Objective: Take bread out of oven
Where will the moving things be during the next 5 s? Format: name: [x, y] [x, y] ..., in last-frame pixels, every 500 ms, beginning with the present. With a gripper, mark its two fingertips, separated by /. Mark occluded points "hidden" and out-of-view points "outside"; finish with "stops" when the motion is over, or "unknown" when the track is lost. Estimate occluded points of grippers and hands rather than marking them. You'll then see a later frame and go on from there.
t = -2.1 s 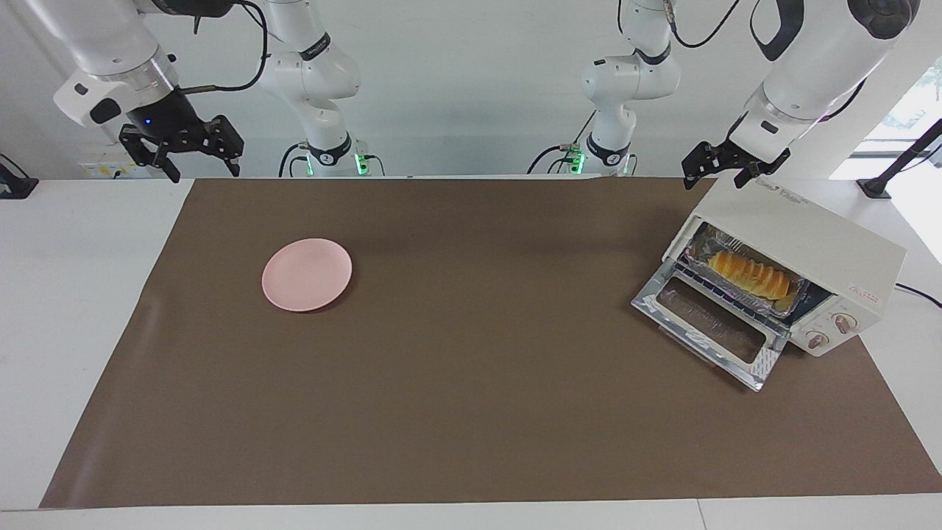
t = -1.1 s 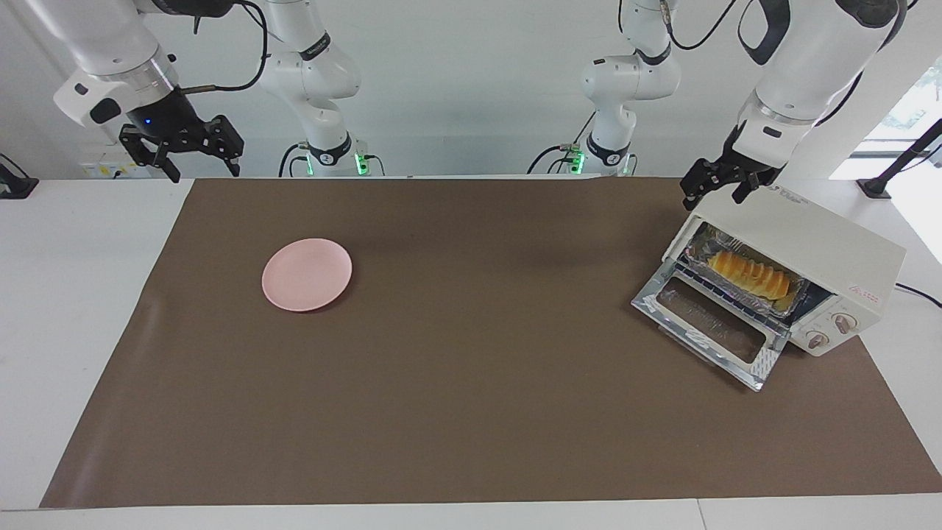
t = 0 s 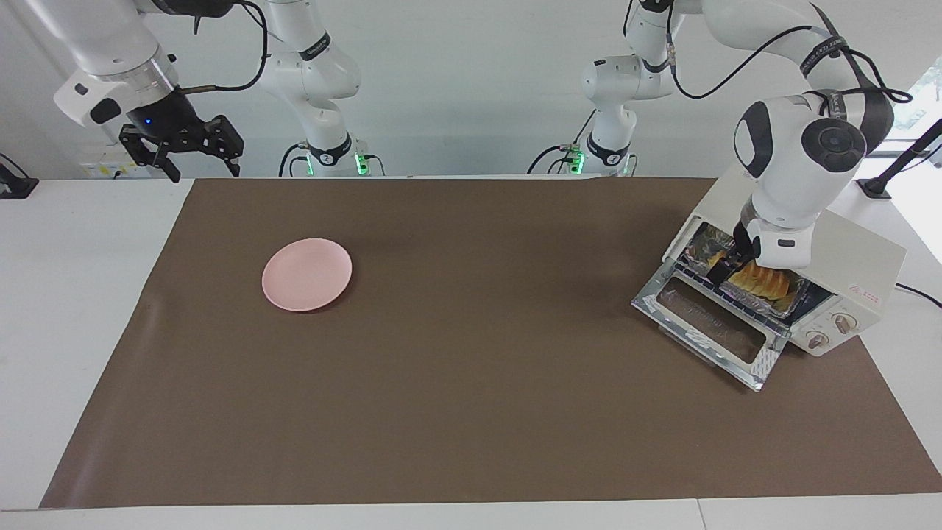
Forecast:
yellow ridged bread loaf: [751, 275] [751, 275] [748, 279] [710, 286] [629, 297] [524, 305] [497, 317] stops
aluminium foil tray: [745, 271] [745, 271] [743, 274] [706, 281] [629, 290] [527, 294] [496, 305] stops
robot's left gripper: [723, 290]/[754, 263] [719, 302]/[745, 277] [714, 299]/[727, 287] [722, 293]/[723, 293] [623, 294]/[624, 293] [484, 294]/[485, 294] [456, 303]/[474, 301] [564, 268]/[608, 252] [727, 201]/[765, 180] [741, 184]/[786, 174] [733, 172]/[779, 165]
robot's right gripper: [179, 178]/[234, 172] [179, 178]/[234, 172] [179, 178]/[234, 172] [179, 178]/[234, 172] [179, 178]/[234, 172] [178, 178]/[234, 172] [181, 177]/[237, 171] [215, 193]/[269, 188] [331, 249]/[379, 247] [403, 280]/[447, 278] [443, 317]/[485, 317]

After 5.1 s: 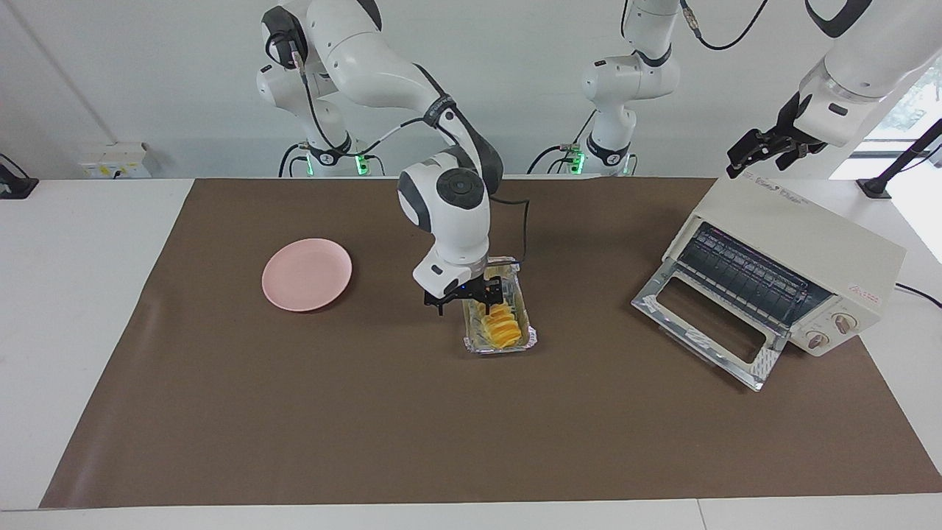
yellow ridged bread loaf: [497, 317] [498, 317] [499, 317] [445, 325] [352, 352] [316, 373] [308, 386] [308, 386] [308, 386] [307, 386] [301, 390]
aluminium foil tray: [496, 305] [496, 305] [496, 305] [441, 314] [345, 340] [306, 362] [297, 375] stops
robot's left gripper: [731, 170]/[778, 164] [720, 175]/[767, 170] [716, 184]/[763, 180] [707, 192]/[753, 188] [711, 188]/[757, 185] stops
robot's right gripper: [445, 321]/[486, 320] [449, 325]/[481, 325] [464, 326]/[465, 326] [422, 326]/[423, 327] [299, 361]/[300, 361] [270, 390]/[271, 390] [263, 394]/[269, 393] [244, 367]/[286, 359] [277, 370]/[323, 363] [277, 377]/[322, 371] [287, 379]/[308, 376]

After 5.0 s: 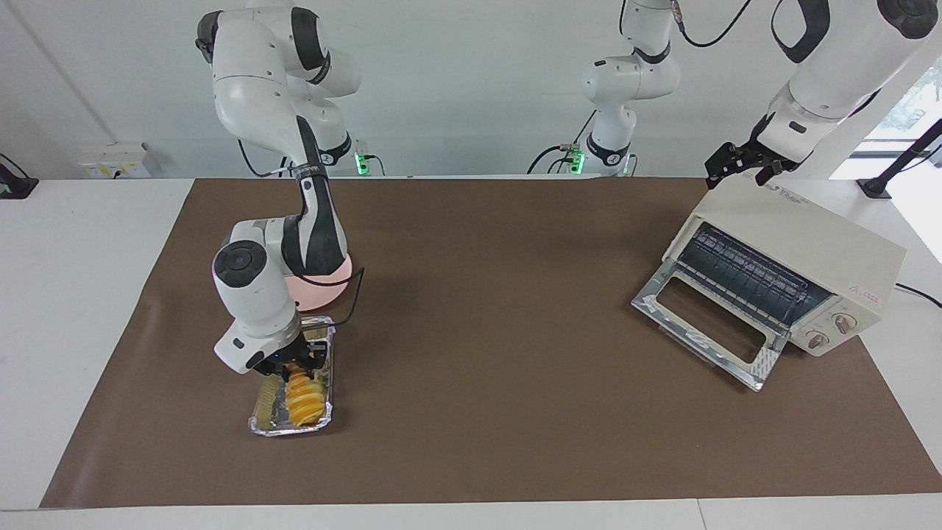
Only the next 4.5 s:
yellow ridged bread loaf: [302, 390] [293, 386] [288, 347] [292, 303] [305, 280] [319, 281] stops
robot's right gripper: [287, 379]/[310, 376] [287, 369]/[292, 368] [280, 319]/[285, 319] [287, 272]/[292, 272] [306, 268]/[310, 268] [314, 270]/[322, 269] [292, 264]/[332, 261] [242, 245]/[289, 238] [211, 187]/[262, 180] [182, 169]/[237, 163]

